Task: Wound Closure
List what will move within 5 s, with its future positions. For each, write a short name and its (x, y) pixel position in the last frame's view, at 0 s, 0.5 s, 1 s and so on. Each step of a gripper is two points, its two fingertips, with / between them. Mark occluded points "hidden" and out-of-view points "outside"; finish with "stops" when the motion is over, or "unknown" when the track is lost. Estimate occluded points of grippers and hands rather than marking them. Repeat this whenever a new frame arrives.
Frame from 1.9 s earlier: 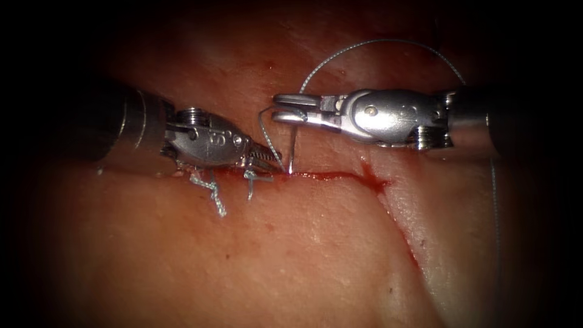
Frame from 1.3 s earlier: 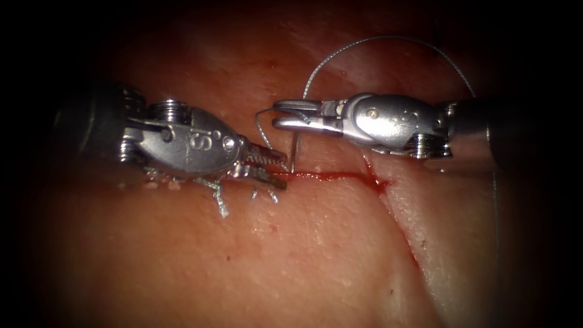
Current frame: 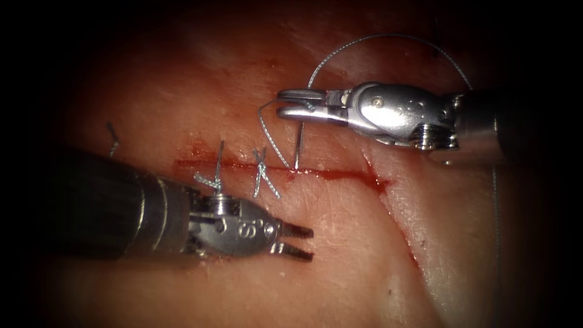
curved suture needle: (299, 150) (299, 154) (299, 157) (297, 161) (296, 171) (298, 179) (302, 183) (306, 187) (309, 188) (313, 200) (323, 234)
left gripper: (313, 234)/(312, 258) (302, 231)/(301, 253) (298, 231)/(297, 253) (294, 230)/(292, 251) (292, 230)/(290, 251) (290, 228)/(288, 250) (288, 224)/(285, 248) (285, 220)/(283, 247) (301, 211)/(297, 251) (323, 219)/(317, 265) (337, 255)/(329, 289)
right gripper: (278, 95)/(277, 113) (278, 94)/(277, 112) (276, 96)/(276, 115) (274, 102)/(273, 119) (270, 114)/(270, 130) (285, 126)/(288, 144) (314, 133)/(319, 159) (344, 141)/(351, 173) (356, 148)/(363, 182) (355, 154)/(362, 188) (353, 158)/(360, 192)

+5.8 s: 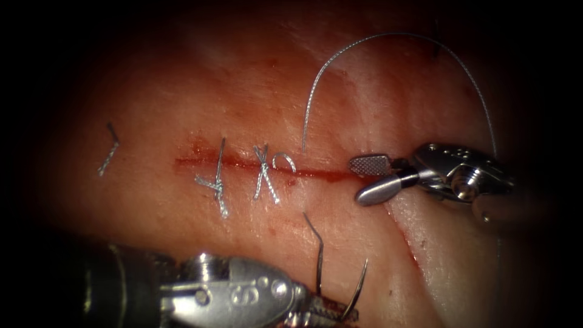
curved suture needle: (338, 289) (331, 263) (320, 238) (314, 175) (315, 94) hidden (241, 17) (237, 47) (181, 41) (168, 38) (174, 43)
light blue suture thread: (401, 132) (401, 131) (401, 130) (400, 132) (388, 135) (370, 135) (363, 149) (356, 177) (355, 177) (353, 177) (351, 182)
left gripper: (358, 313)/(350, 327) (353, 287)/(352, 308) (344, 263)/(343, 286) (338, 206)/(337, 231) (338, 133)/(338, 159) outside (250, 25)/(251, 42) (265, 77)/(268, 99) (188, 64)/(191, 86) (174, 57)/(177, 80) (186, 61)/(189, 84)
right gripper: (350, 165)/(355, 200) (349, 158)/(353, 187) (314, 169)/(312, 177) (306, 177)/(305, 185) (321, 175)/(318, 199) (318, 170)/(311, 219) (307, 204)/(299, 242) (329, 275)/(327, 284) (302, 281)/(301, 287) (291, 241)/(290, 250) (296, 221)/(293, 232)

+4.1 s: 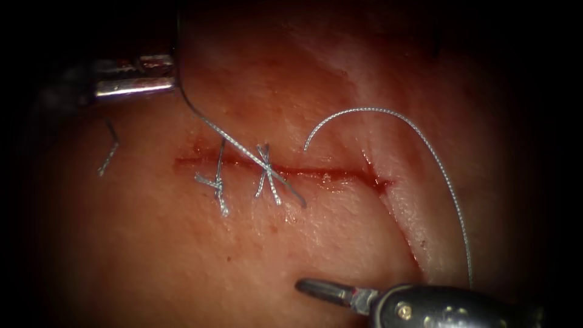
curved suture needle: (169, 40) (168, 38) (181, 50) (197, 68) (181, 64) (169, 61) (175, 67) (180, 66) (178, 67) (178, 70) (179, 74)
light blue suture thread: (355, 177) (352, 177) (351, 188) (341, 207) (317, 211) (298, 214) (297, 216) (282, 228) (267, 237) (267, 237) (255, 222)
left gripper: (173, 61)/(176, 83) (174, 56)/(177, 79) (197, 69)/(199, 92) (223, 90)/(225, 113) (205, 84)/(208, 107) (192, 80)/(195, 103) (199, 87)/(202, 108) (205, 86)/(209, 108) (204, 88)/(207, 112) (204, 93)/(208, 116) (206, 97)/(210, 120)
right gripper: (297, 282)/(296, 288) (290, 231)/(288, 240) (305, 242)/(303, 253) (344, 293)/(340, 314) (367, 264)/(359, 310) (371, 234)/(361, 293) (297, 200)/(290, 221) (370, 315)/(368, 324) (384, 319)/(381, 327) (343, 191)/(327, 249) (291, 202)/(289, 212)

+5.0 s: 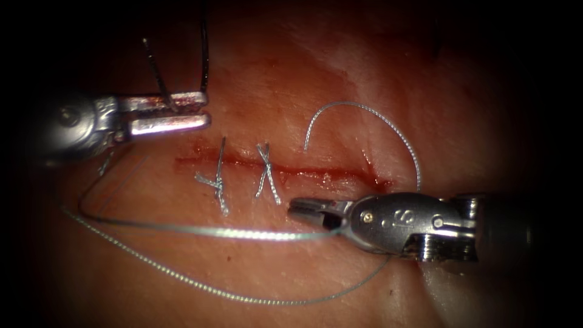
light blue suture thread: (255, 222) (261, 211) (251, 209) (251, 209) (251, 209) (254, 214) (273, 230) (310, 205) (312, 206) (310, 205) (290, 198)
right gripper: (291, 202)/(289, 212) (346, 284)/(344, 293) outside (405, 228)/(393, 292) (345, 202)/(331, 262) (318, 194)/(304, 243) (329, 230)/(327, 240) outside outside (333, 198)/(319, 256) outside

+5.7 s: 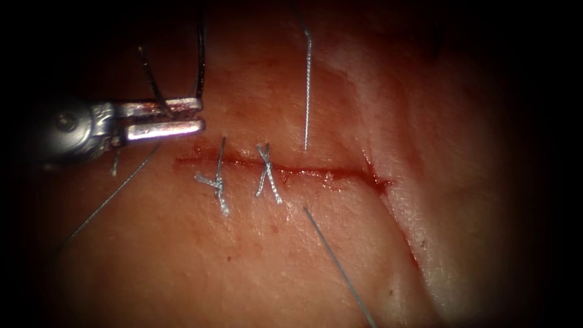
curved suture needle: (175, 81) (175, 81) (175, 81) (174, 81) (173, 81) (172, 81) (170, 82) (170, 82) (170, 82) (170, 82) (175, 54)
light blue suture thread: (262, 190) (260, 190) (273, 189) (271, 197) (269, 198) (268, 198) (269, 199) (267, 200) (265, 203) (262, 205) (260, 201)
left gripper: (201, 104)/(204, 126) (201, 104)/(204, 126) (201, 104)/(204, 126) (201, 104)/(204, 126) (200, 104)/(203, 127) (199, 105)/(201, 127) (196, 105)/(198, 127) (196, 105)/(198, 127) (196, 104)/(199, 126) (197, 104)/(200, 126) (199, 69)/(202, 89)
right gripper: outside outside (424, 288)/(423, 292) (388, 214)/(375, 273) (332, 186)/(317, 244) (321, 214)/(309, 257) (339, 275)/(335, 292) outside outside outside outside

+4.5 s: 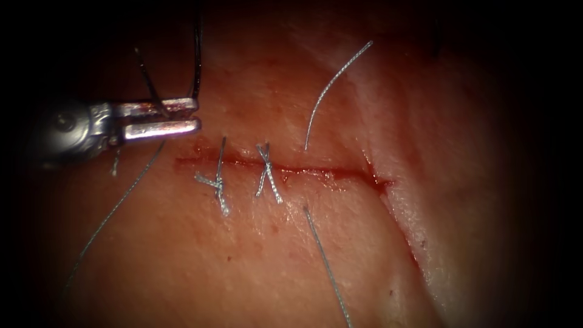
curved suture needle: (170, 82) (175, 54) (181, 50) (212, 75) (240, 90) stops
left gripper: (197, 104)/(200, 126) (199, 69)/(202, 89) (204, 65)/(207, 80) (211, 58)/(218, 107) (237, 58)/(241, 150) (290, 107)/(280, 218) (343, 156)/(318, 287) (374, 216)/(363, 278) (400, 267)/(401, 273) (408, 278)/(408, 285) (412, 285)/(413, 292)
right gripper: outside outside outside outside outside outside (461, 224)/(449, 292) (456, 173)/(443, 238) (450, 133)/(436, 196) (443, 137)/(429, 200) (439, 139)/(424, 202)

